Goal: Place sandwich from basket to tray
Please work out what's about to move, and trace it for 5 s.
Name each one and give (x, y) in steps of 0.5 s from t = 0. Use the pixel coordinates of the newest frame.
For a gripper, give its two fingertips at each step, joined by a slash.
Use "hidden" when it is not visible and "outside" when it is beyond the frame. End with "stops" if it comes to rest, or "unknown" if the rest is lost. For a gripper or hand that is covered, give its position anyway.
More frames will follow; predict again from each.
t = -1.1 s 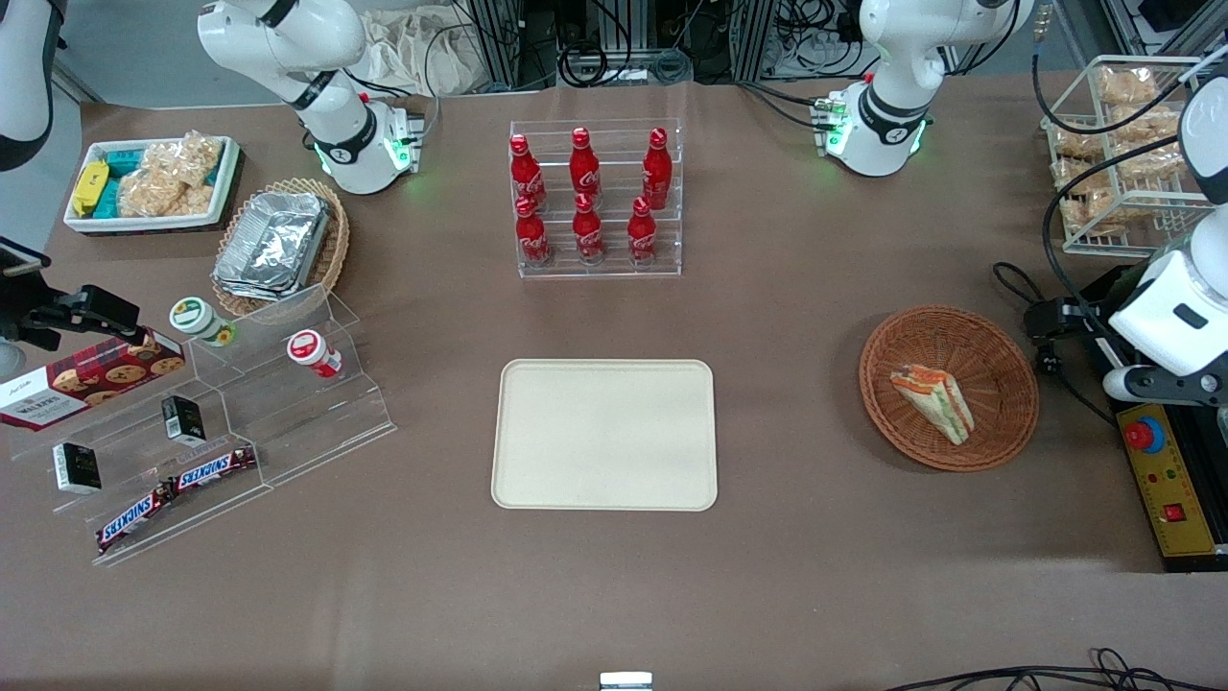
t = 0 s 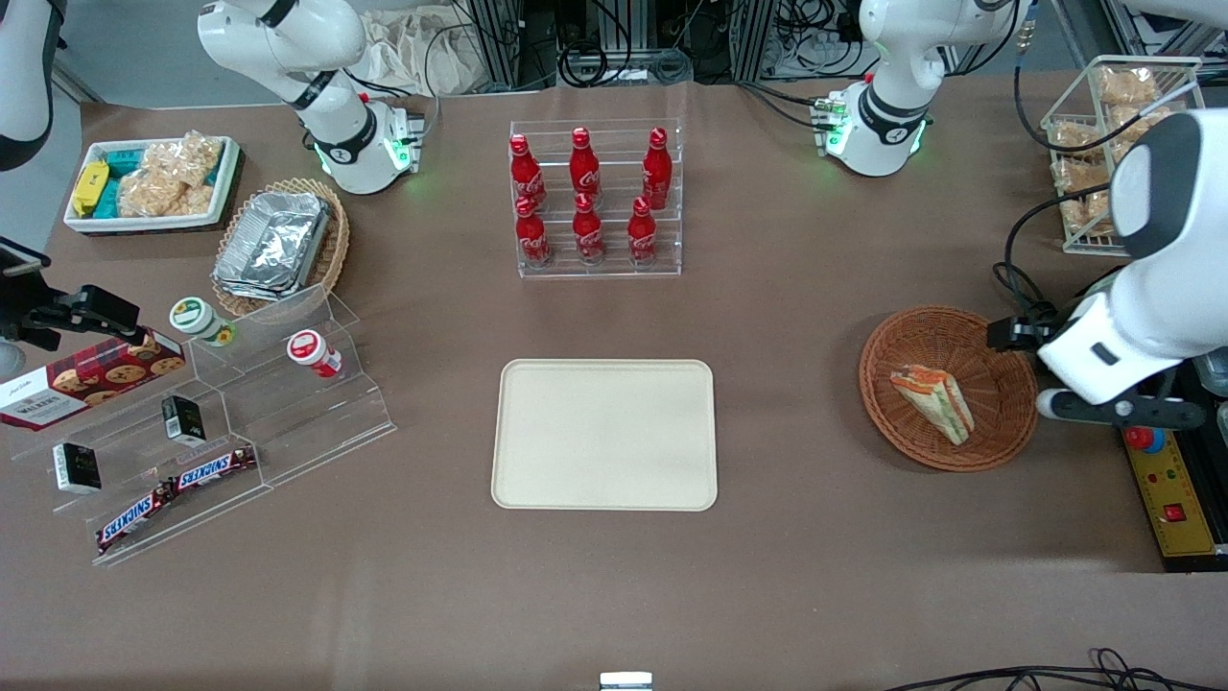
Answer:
wrapped triangular sandwich: (934, 401) (934, 401) (934, 401) (946, 389) (962, 371) (969, 356) (890, 361) hidden hidden (687, 432) (687, 432)
gripper: (995, 354)/(1073, 360) (968, 393)/(1033, 390) (930, 409)/(981, 390) (916, 413)/(961, 392) (945, 405)/(964, 396) (978, 353)/(991, 350) (850, 354)/(864, 356) (681, 404)/(691, 407) (682, 423)/(692, 426) (659, 422)/(705, 426) (721, 401)/(784, 403)

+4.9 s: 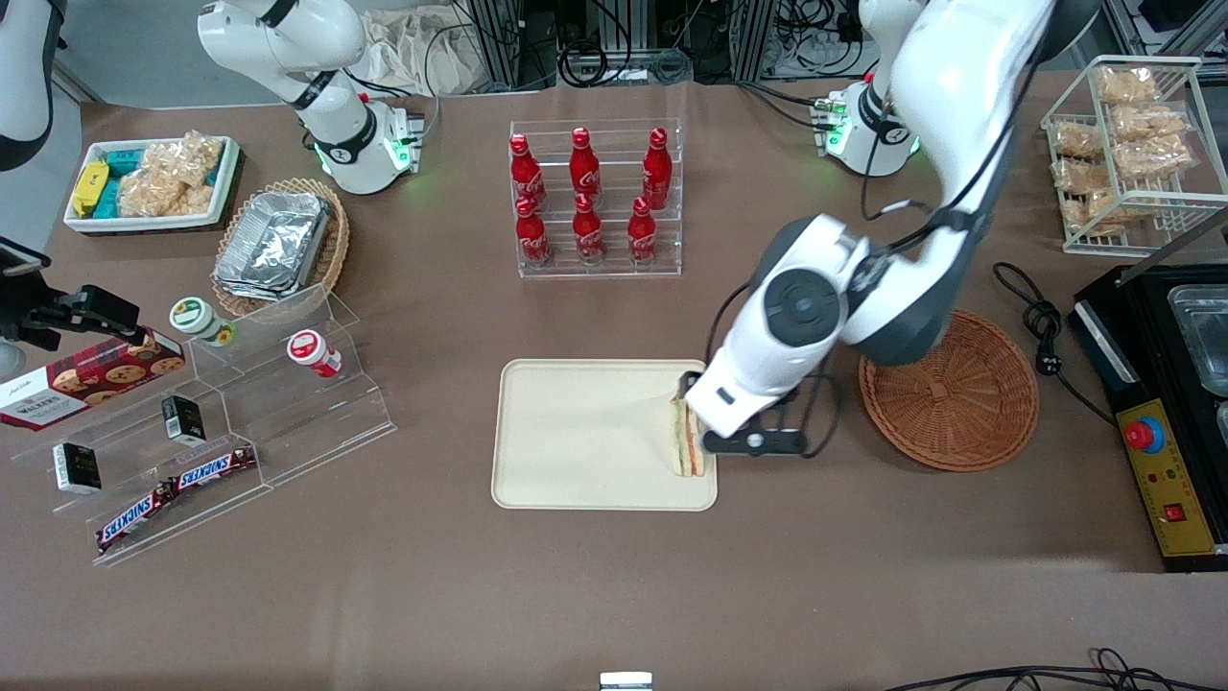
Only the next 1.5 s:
gripper: (695, 408)/(755, 409) (875, 368)/(949, 377) (978, 355)/(1060, 362) (1028, 331)/(1114, 337)

